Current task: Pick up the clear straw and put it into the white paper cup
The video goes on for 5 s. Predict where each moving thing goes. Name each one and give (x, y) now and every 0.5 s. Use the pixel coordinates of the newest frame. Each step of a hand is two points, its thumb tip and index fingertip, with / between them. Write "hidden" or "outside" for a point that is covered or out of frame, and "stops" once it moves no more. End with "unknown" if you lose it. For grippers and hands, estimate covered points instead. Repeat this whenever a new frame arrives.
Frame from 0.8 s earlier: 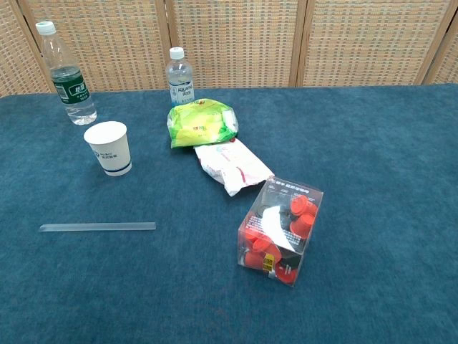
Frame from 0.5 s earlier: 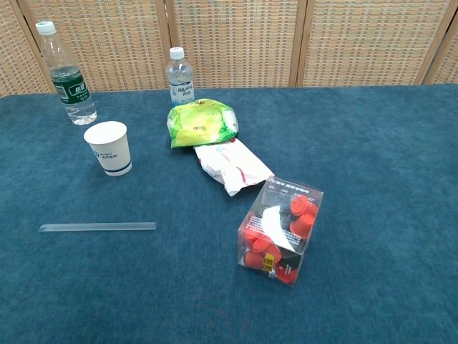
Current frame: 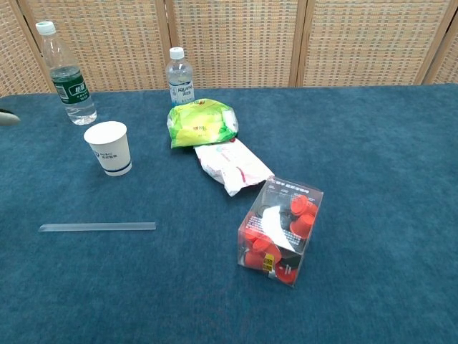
clear plastic straw: (98, 226) (98, 226) (98, 226) (98, 226) (98, 226) (99, 222) (102, 214) (122, 134) (65, 53) (81, 80) (87, 103)
left robot hand: (19, 120)/(0, 90) (107, 219)/(127, 191) (137, 221)/(147, 209) (140, 227)/(148, 216) (142, 232)/(148, 222) (142, 231)/(146, 222) (146, 226)/(147, 217) (144, 113)/(144, 105) (47, 0)/(44, 0) (72, 29)/(67, 24) (83, 62)/(79, 55)

